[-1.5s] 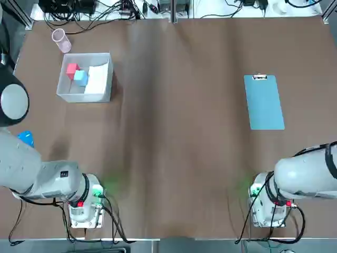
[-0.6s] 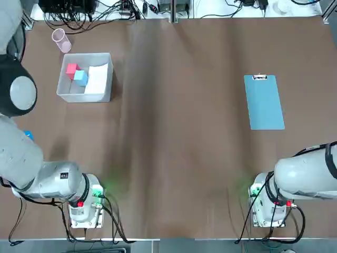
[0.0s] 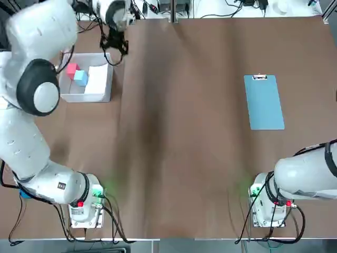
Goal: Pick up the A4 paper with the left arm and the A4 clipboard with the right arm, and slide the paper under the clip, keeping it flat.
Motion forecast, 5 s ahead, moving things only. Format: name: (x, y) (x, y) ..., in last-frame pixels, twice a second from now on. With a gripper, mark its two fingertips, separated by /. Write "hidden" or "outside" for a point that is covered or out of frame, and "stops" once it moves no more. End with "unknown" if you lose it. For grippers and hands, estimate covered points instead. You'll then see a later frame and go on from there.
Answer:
white paper sheet: (97, 79) (97, 79) (97, 79) (97, 79) (97, 79) (96, 76) (94, 72) (94, 64) (97, 56) (103, 48) (106, 40)
left gripper: (103, 51)/(125, 55) (103, 57)/(121, 63) (102, 64)/(117, 70) (102, 66)/(115, 73) (106, 70)/(111, 72) (104, 64)/(106, 65) (97, 52)/(99, 53) (93, 38)/(95, 38) (92, 28)/(94, 28) (92, 24)/(95, 24) (93, 19)/(95, 19)
right gripper: outside outside (281, 50)/(275, 34) (271, 66)/(266, 51) (264, 75)/(261, 60) (261, 79)/(259, 68) (260, 81)/(259, 76) (260, 81)/(259, 77) (260, 81)/(259, 77) (260, 80)/(259, 77) (260, 78)/(259, 75)

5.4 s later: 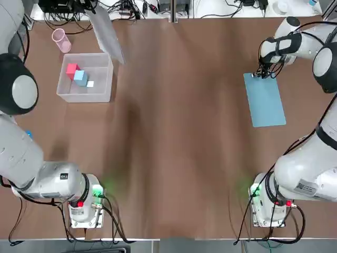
white paper sheet: (106, 35) (106, 35) (108, 36) (109, 37) (111, 39) (113, 38) (116, 37) (118, 36) (121, 34) (124, 33) (125, 33)
blue clipboard: (264, 99) (270, 93) (262, 70) (251, 52) (226, 57) (207, 65) (190, 75) (176, 83) (173, 86) (173, 89) (173, 90)
left gripper: (94, 14)/(96, 13) (94, 14)/(96, 13) (95, 14)/(98, 13) (97, 14)/(100, 14) (100, 17)/(102, 17) (103, 18)/(105, 18) (106, 19)/(108, 18) (109, 19)/(111, 19) (112, 19)/(114, 18) (116, 18)/(118, 18) (116, 18)/(118, 17)
right gripper: (260, 77)/(259, 75) (261, 75)/(260, 72) (253, 53)/(252, 51) (241, 37)/(240, 34) (216, 40)/(215, 38) (199, 48)/(198, 45) (185, 56)/(184, 54) (172, 64)/(172, 61) (171, 66)/(171, 63) (171, 68)/(170, 65) (171, 69)/(171, 65)

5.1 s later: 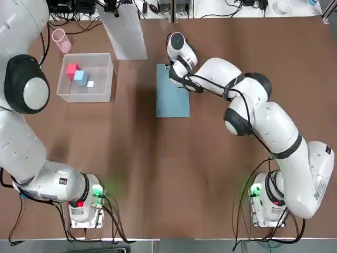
white paper sheet: (125, 33) (125, 32) (128, 30) (144, 22) (160, 47) (166, 63) (172, 69) (176, 74) (175, 79) (175, 83) (175, 80)
left gripper: (116, 17)/(118, 17) (116, 17)/(118, 16) (120, 15)/(122, 14) (136, 10)/(138, 9) (153, 34)/(155, 34) (160, 49)/(162, 49) (166, 62)/(168, 62) (170, 74)/(172, 74) (171, 84)/(173, 84) (172, 94)/(174, 94) (171, 89)/(173, 89)
right gripper: (172, 69)/(171, 65) (174, 66)/(173, 57) (188, 52)/(184, 39) (221, 24)/(207, 13) (262, 10)/(243, 4) outside outside outside outside outside outside

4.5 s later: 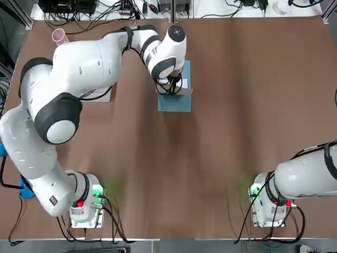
white paper sheet: (175, 83) (175, 80) (175, 76) (175, 74) (176, 72) (176, 74) (176, 75) (175, 84) (175, 90) stops
left gripper: (172, 94)/(174, 94) (171, 89)/(173, 89) (170, 83)/(172, 83) (170, 79)/(172, 79) (172, 77)/(174, 77) (172, 79)/(174, 79) (173, 80)/(175, 79) (172, 77)/(174, 71) (160, 64)/(165, 53) (140, 47)/(150, 32) outside

